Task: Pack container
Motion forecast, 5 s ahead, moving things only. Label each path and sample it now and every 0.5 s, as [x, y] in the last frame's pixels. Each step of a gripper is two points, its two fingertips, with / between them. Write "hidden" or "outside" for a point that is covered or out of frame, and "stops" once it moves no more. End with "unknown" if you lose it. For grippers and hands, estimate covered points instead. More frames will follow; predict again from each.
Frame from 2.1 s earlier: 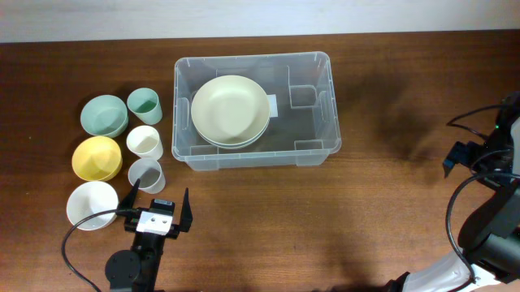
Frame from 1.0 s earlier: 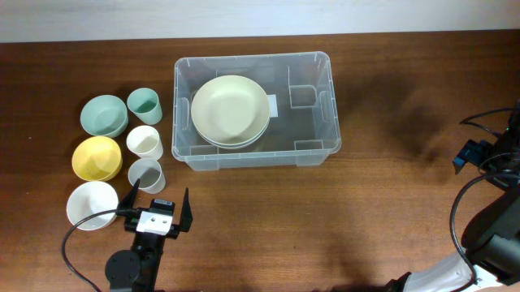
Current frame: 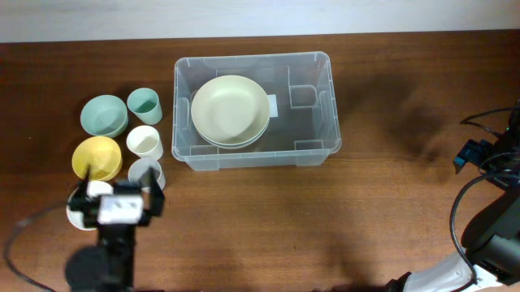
robot's left gripper: [84, 163]/[143, 164] [79, 116]/[130, 122] [46, 178]/[86, 152] [73, 213]/[111, 184] [76, 223]/[113, 195] [82, 222]/[117, 195] [82, 218]/[117, 192] [47, 215]/[86, 187] [53, 230]/[88, 199] [70, 238]/[102, 207] [69, 246]/[98, 213]

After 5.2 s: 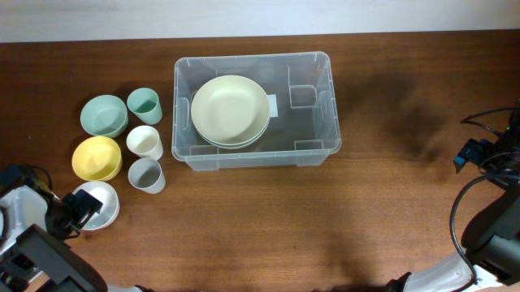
white bowl: [93, 205] [94, 206] [98, 209] [94, 212] [58, 206] [77, 100] [212, 53] [278, 69] [302, 93] [298, 107] [295, 111]
robot's left gripper: [69, 247]/[97, 213] [80, 244]/[98, 222] [90, 232]/[91, 232] [85, 243]/[85, 243] [53, 233]/[53, 233] [39, 121]/[39, 121] [201, 47]/[201, 46] [279, 72]/[279, 72] [277, 90]/[277, 90] [276, 96]/[276, 96] [275, 100]/[277, 101]

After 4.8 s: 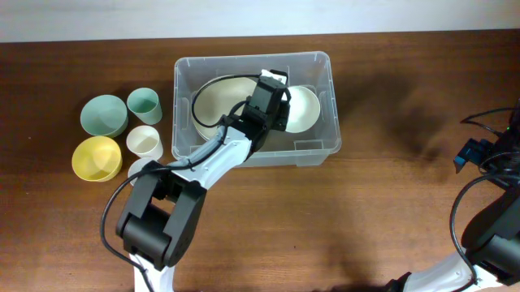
yellow bowl: [97, 158] [97, 158] [97, 158] [97, 158] [97, 158] [97, 158] [97, 159] [97, 160] [93, 165] [80, 177] [52, 130]
robot's left gripper: [275, 101]/[276, 101] [272, 96]/[281, 99] [256, 57]/[293, 71] [108, 65]/[157, 61] [52, 138]/[93, 113] [68, 186]/[100, 156] [79, 195]/[107, 165] [83, 190]/[95, 176] [90, 182]/[90, 182] [66, 199]/[66, 199] [20, 155]/[20, 154]

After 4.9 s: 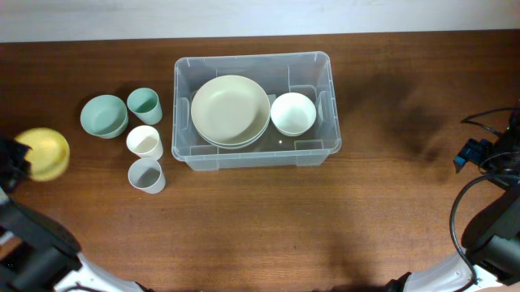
yellow bowl: [41, 154] [96, 34] [259, 49] [303, 82] [299, 97] [295, 106] [294, 112] stops
robot's left gripper: [26, 172]/[26, 172] [80, 54]/[80, 54] [249, 47]/[250, 46] [284, 89]/[285, 89] [272, 97]/[274, 97] [273, 106]/[276, 106] [276, 107]/[276, 107] [278, 107]/[278, 107] [277, 112]/[277, 112] [277, 90]/[286, 91] [175, 58]/[220, 53]

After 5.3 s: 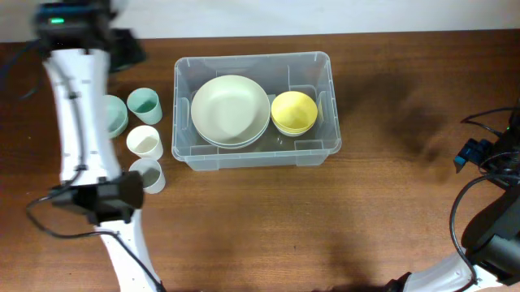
mint green bowl: [104, 116] [104, 116] [104, 116] [104, 116] [104, 116] [105, 118] [107, 121] [77, 118] [52, 84] [126, 55] [226, 54]
robot's left gripper: [80, 84]/[122, 61] [58, 134]/[90, 106] [82, 146]/[110, 119] [86, 151]/[111, 123] [93, 149]/[109, 129] [99, 151]/[109, 139] [101, 147]/[104, 144] [73, 141]/[73, 141] [27, 108]/[27, 108] [119, 62]/[119, 62] [235, 62]/[236, 62]

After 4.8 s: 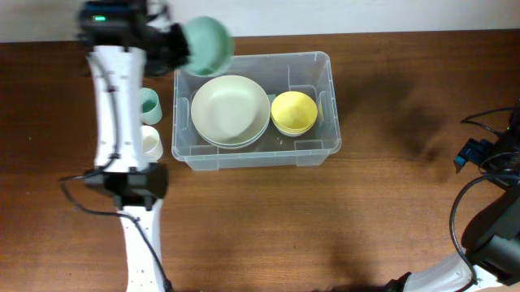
mint green bowl: [203, 47] [260, 65] [293, 84] [296, 101] [297, 108] stops
robot's left gripper: [197, 62]/[197, 62] [268, 70]/[270, 70] [271, 87]/[274, 87] [274, 101]/[276, 101] [277, 107]/[285, 107] [273, 106]/[282, 105] [271, 88]/[281, 87] [268, 92]/[268, 92] [272, 97]/[272, 97] [273, 100]/[273, 100] [274, 110]/[274, 110]

